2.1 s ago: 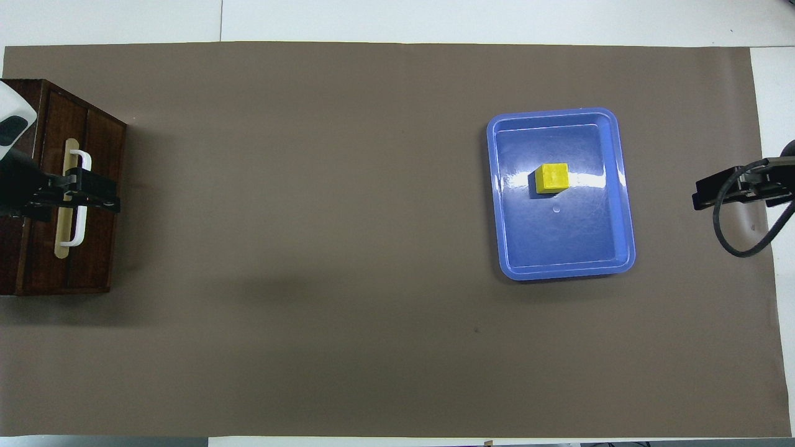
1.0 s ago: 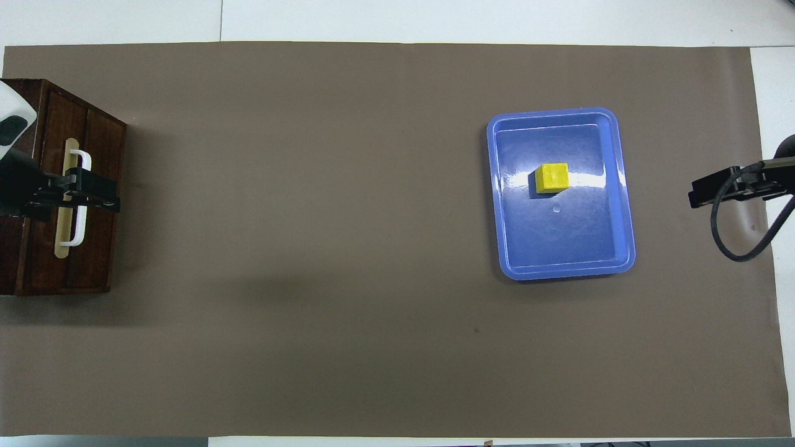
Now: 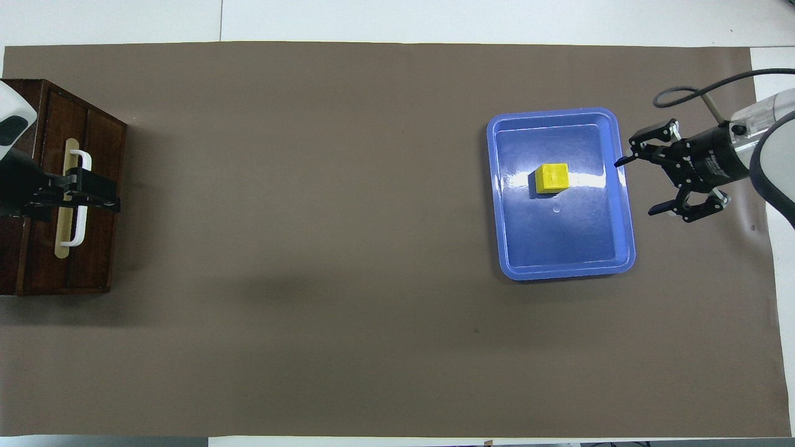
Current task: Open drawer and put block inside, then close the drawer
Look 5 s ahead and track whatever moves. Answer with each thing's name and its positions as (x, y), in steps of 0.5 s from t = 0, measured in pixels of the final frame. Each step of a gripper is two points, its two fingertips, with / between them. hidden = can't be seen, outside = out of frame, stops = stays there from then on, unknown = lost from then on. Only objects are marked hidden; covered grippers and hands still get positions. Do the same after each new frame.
yellow block: (553, 178) (553, 178) (553, 178) (553, 178) (553, 178) (553, 178) (553, 178) (552, 178) (518, 148) (444, 143) (372, 150)
robot's left gripper: (108, 203)/(41, 211) (108, 203)/(41, 211) (108, 203)/(41, 211) (108, 203)/(41, 211) (108, 203)/(41, 211) (108, 203)/(41, 211) (108, 203)/(41, 211) (108, 202)/(41, 211) (109, 185)/(40, 192) (124, 178)/(58, 171) (128, 178)/(68, 166)
robot's right gripper: (648, 208)/(617, 164) (593, 199)/(579, 154) (583, 192)/(573, 149) (570, 193)/(563, 150) (558, 199)/(551, 158) (560, 198)/(553, 156) (561, 197)/(554, 156) (554, 190)/(550, 165) (539, 160)/(535, 133) (434, 160)/(428, 130) (366, 169)/(365, 137)

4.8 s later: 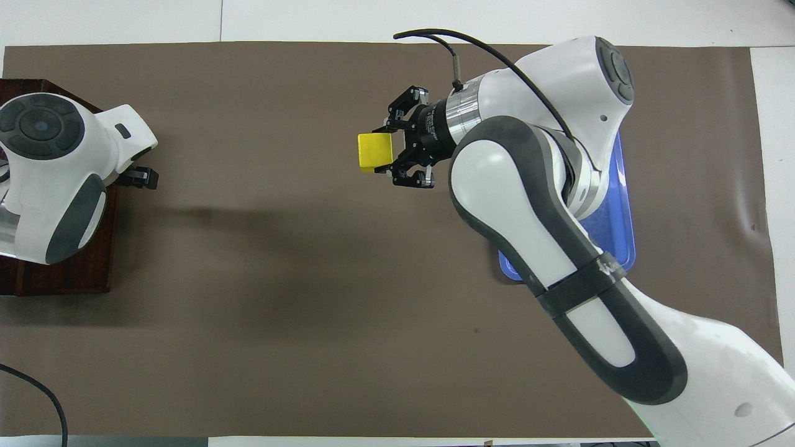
yellow block: (375, 150) (363, 150) (366, 151) (364, 168) (364, 172) (363, 174) (359, 175) (355, 176) (355, 174) (355, 174) (348, 172)
wooden drawer with white handle: (27, 194) (27, 194) (56, 194) (90, 194) (97, 194) stops
robot's left gripper: (132, 177)/(71, 167) (127, 181)/(68, 171) (159, 174)/(103, 170) (214, 175)/(161, 174) (217, 163)/(162, 172) (254, 146)/(218, 189) (308, 131)/(310, 186) (329, 156)/(336, 209) (333, 152)/(343, 200) (339, 163)/(345, 195) (336, 160)/(343, 192)
robot's right gripper: (380, 167)/(377, 135) (366, 168)/(366, 136) (368, 167)/(368, 135) (368, 185)/(366, 153) (368, 189)/(366, 157) (368, 189)/(366, 157) (362, 192)/(359, 160) (360, 192)/(357, 161) (359, 193)/(356, 161) (359, 191)/(357, 159) (363, 202)/(358, 147)

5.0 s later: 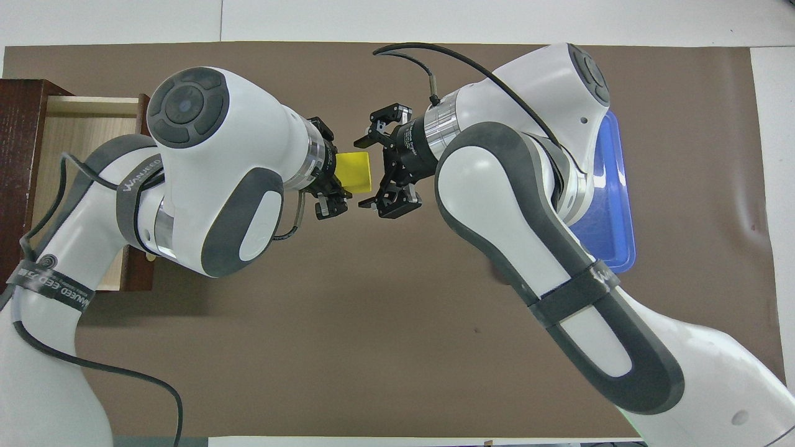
yellow block: (353, 173) (216, 148) (128, 168) (106, 188) (115, 198) (113, 201) (102, 204) hidden hidden hidden hidden
wooden drawer with white handle: (97, 194) (97, 194) (97, 194) (97, 194) (97, 194) (97, 194) (93, 194) (64, 194) (36, 194) (29, 194) (29, 194)
robot's left gripper: (336, 160)/(343, 192) (222, 135)/(227, 170) (88, 144)/(90, 178) (96, 172)/(96, 202) (102, 175)/(100, 219) (140, 152)/(128, 206) (161, 168)/(154, 219) (103, 160)/(101, 211) (52, 160)/(53, 211) (71, 161)/(63, 212) (69, 168)/(26, 216)
robot's right gripper: (363, 202)/(358, 148) (385, 185)/(383, 130) (472, 157)/(467, 100) (597, 177)/(559, 131) (728, 175)/(664, 162) (793, 217)/(722, 219) (789, 219)/(720, 223) (791, 221)/(721, 226) (785, 213)/(717, 217) (793, 211)/(724, 214) (794, 209)/(724, 213)

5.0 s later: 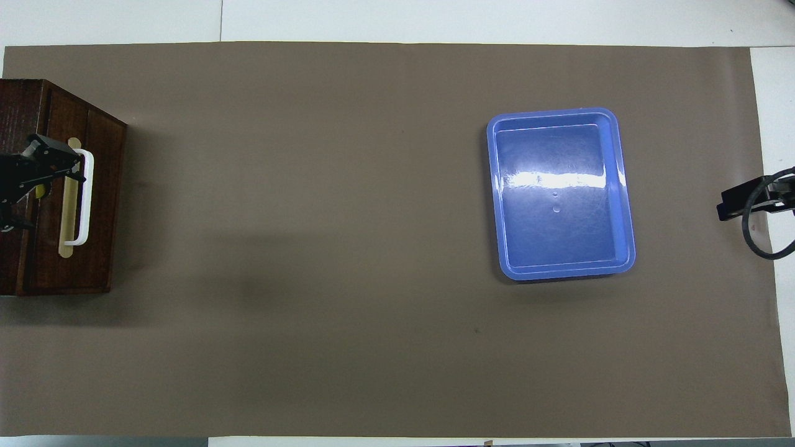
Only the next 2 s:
robot's left gripper: (68, 172)/(21, 218) (77, 217)/(9, 235) (98, 228)/(33, 237) (94, 229)/(27, 230) (92, 229)/(25, 228)

